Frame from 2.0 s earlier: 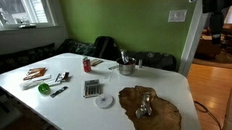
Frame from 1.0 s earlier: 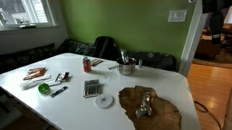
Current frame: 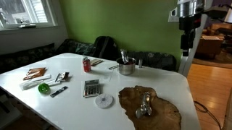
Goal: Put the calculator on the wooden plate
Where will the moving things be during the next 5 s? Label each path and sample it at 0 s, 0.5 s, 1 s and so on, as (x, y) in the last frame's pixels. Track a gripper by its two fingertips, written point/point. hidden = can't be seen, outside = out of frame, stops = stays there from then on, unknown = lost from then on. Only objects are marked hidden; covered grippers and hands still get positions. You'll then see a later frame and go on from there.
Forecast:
bundle of metal utensils: (125, 57) (125, 57) (125, 57) (125, 57) (125, 57) (125, 57) (126, 57) (128, 57) stops
gripper: (190, 48)/(186, 56) (175, 45)/(168, 54) (170, 45)/(163, 53) (136, 54)/(130, 60) (126, 58)/(121, 65) (120, 73)/(113, 79) (108, 75)/(102, 81) (108, 73)/(101, 78) (101, 71)/(95, 76) (98, 75)/(90, 80) (100, 79)/(93, 84)

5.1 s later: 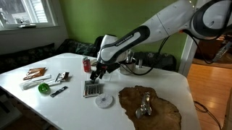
silver calculator: (92, 88) (92, 88) (92, 88) (92, 88) (90, 88) (85, 85) (78, 78) (82, 74) (118, 80) (135, 86) (141, 91)
gripper: (100, 79)/(93, 83) (101, 78)/(93, 79) (102, 80)/(93, 79) (100, 82)/(92, 81) (96, 83)/(92, 82) (91, 80)/(90, 79) (84, 74)/(83, 73) (85, 68)/(84, 67) (115, 72)/(115, 71) (136, 79)/(136, 79) (134, 82)/(135, 83)

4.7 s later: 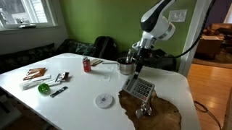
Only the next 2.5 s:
silver calculator: (138, 88) (143, 93) (147, 97) (146, 96) (146, 101) (148, 103)
gripper: (135, 79)/(136, 79) (137, 85)/(137, 85) (145, 87)/(146, 87) (145, 87)/(146, 87) (145, 93)/(146, 92) (139, 81)/(140, 79)

